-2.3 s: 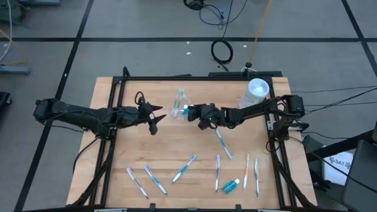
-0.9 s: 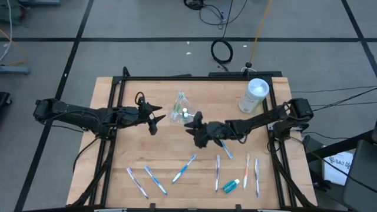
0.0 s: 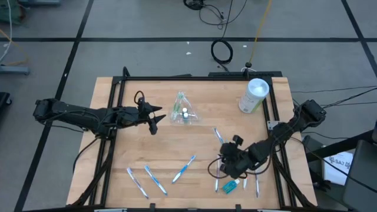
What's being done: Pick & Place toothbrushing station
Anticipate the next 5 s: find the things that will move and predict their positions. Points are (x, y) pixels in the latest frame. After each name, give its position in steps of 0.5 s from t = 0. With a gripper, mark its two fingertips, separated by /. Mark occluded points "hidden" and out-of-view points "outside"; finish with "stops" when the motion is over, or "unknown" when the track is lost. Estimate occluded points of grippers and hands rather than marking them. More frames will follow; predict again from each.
blue and white toothbrush: (223, 143) (223, 143) (219, 144) (212, 143) (198, 138) (198, 127) (201, 115) (204, 103) (203, 106) (202, 113) (201, 116)
robot's right gripper: (219, 154)/(221, 149) (226, 153)/(229, 149) (226, 151)/(227, 148) (222, 149)/(223, 148) (210, 140)/(210, 139) (204, 132)/(204, 131) (208, 108)/(207, 108) (212, 100)/(211, 100) (212, 101)/(211, 101) (210, 107)/(210, 107) (207, 113)/(205, 114)

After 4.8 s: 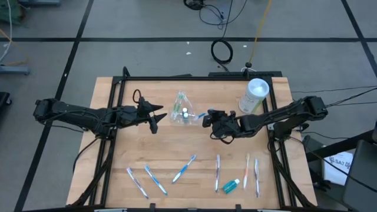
purple and white toothbrush: (138, 183) (138, 183) (138, 183) (138, 183) (138, 183) (138, 183) (138, 183) (137, 180) (137, 177) (140, 158) (143, 140)
robot's left gripper: (164, 107)/(167, 113) (164, 107)/(167, 113) (164, 107)/(167, 113) (164, 108)/(168, 115) (175, 130)/(176, 138) (171, 148)/(171, 156) (142, 172)/(149, 175) (128, 181)/(136, 181) (128, 171)/(134, 171) (132, 165)/(133, 165) (143, 140)/(143, 140)
robot's right gripper: (209, 111)/(208, 111) (207, 110)/(204, 110) (208, 110)/(205, 107) (213, 127)/(215, 121) (212, 135)/(213, 129) (211, 140)/(212, 134) (211, 137)/(211, 131) (204, 123)/(205, 117) (204, 116)/(206, 110) stops

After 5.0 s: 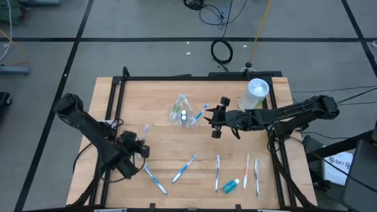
purple and white toothbrush: (143, 140) (154, 111) (168, 89) (171, 90) (173, 97) (174, 103) (176, 106) (177, 106) stops
robot's left gripper: (143, 140)/(143, 140) (157, 110)/(157, 110) (169, 85)/(169, 85) (173, 93)/(173, 94) (176, 103)/(176, 103) (175, 108)/(176, 110) (174, 108)/(176, 110) (173, 105)/(178, 110) (173, 106)/(177, 112) (174, 110)/(177, 117) (174, 110)/(177, 117)
robot's right gripper: (204, 116)/(206, 110) (204, 116)/(206, 110) (206, 117)/(208, 112) (207, 117)/(209, 112) (206, 117)/(208, 111) (206, 117)/(208, 111) (206, 117)/(208, 111) (206, 117)/(208, 111) (202, 114)/(205, 108) (204, 136)/(204, 130) (227, 175)/(223, 169)

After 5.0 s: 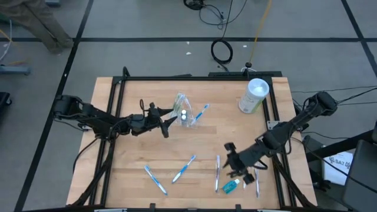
teal mouthwash bottle: (231, 186) (231, 186) (231, 186) (231, 186) (231, 186) (231, 186) (231, 186) (230, 186) (227, 185) (225, 184) (206, 158)
robot's left gripper: (174, 110)/(177, 117) (174, 110)/(177, 117) (174, 110)/(177, 116) (173, 106)/(177, 112) (173, 107)/(177, 113) (173, 108)/(177, 114) (173, 108)/(177, 114) (173, 108)/(177, 114) (173, 109)/(177, 114) (173, 109)/(177, 114) (178, 117)/(180, 121)
robot's right gripper: (227, 175)/(223, 169) (236, 182)/(233, 177) (234, 184)/(231, 179) (232, 197)/(229, 192) (233, 193)/(230, 188) (228, 187)/(225, 180) (239, 186)/(235, 178) (238, 184)/(235, 178) (237, 184)/(234, 180) (231, 181)/(229, 178) (210, 153)/(209, 152)

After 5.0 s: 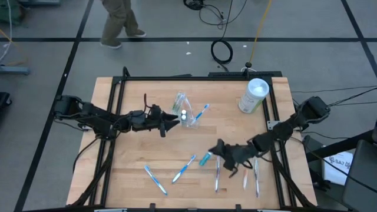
teal mouthwash bottle: (206, 158) (194, 148) (189, 144) (188, 143) (188, 142) (188, 140) (188, 139) (189, 136) (185, 118) stops
robot's left gripper: (178, 117)/(180, 121) (188, 126)/(187, 132) (183, 132)/(184, 138) (189, 135)/(191, 142) (190, 137)/(192, 143) (187, 138)/(190, 144) (188, 139)/(189, 142) (189, 138)/(190, 141) (186, 120)/(187, 124) (185, 111)/(185, 115) (185, 117)/(185, 121)
robot's right gripper: (210, 153)/(209, 152) (199, 141)/(198, 140) (195, 140)/(193, 139) (194, 138)/(193, 136) (195, 138)/(193, 136) (194, 136)/(193, 134) (193, 136)/(192, 134) (195, 135)/(194, 129) (208, 129)/(209, 122) (215, 120)/(215, 112) (191, 121)/(192, 114)

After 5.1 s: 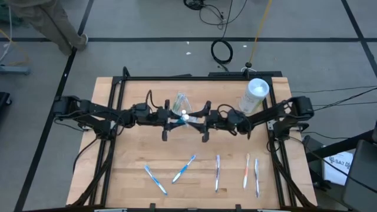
teal mouthwash bottle: (183, 120) (182, 120) (182, 120) (183, 120) (183, 120) (183, 120) (183, 119) (184, 118) (184, 115) (185, 113) (187, 111)
robot's left gripper: (185, 119)/(185, 123) (185, 121)/(185, 125) (185, 121)/(185, 125) (185, 121)/(185, 124) (185, 121)/(185, 125) (185, 120)/(185, 125) (185, 121)/(185, 125) (183, 116)/(184, 123) (179, 112)/(182, 121) (179, 111)/(182, 120) (172, 107)/(175, 116)
robot's right gripper: (187, 121)/(188, 115) (185, 121)/(186, 114) (184, 122)/(184, 115) (181, 122)/(181, 116) (181, 121)/(181, 116) (181, 121)/(181, 117) (181, 121)/(181, 117) (182, 118)/(182, 114) (184, 110)/(186, 107) stops

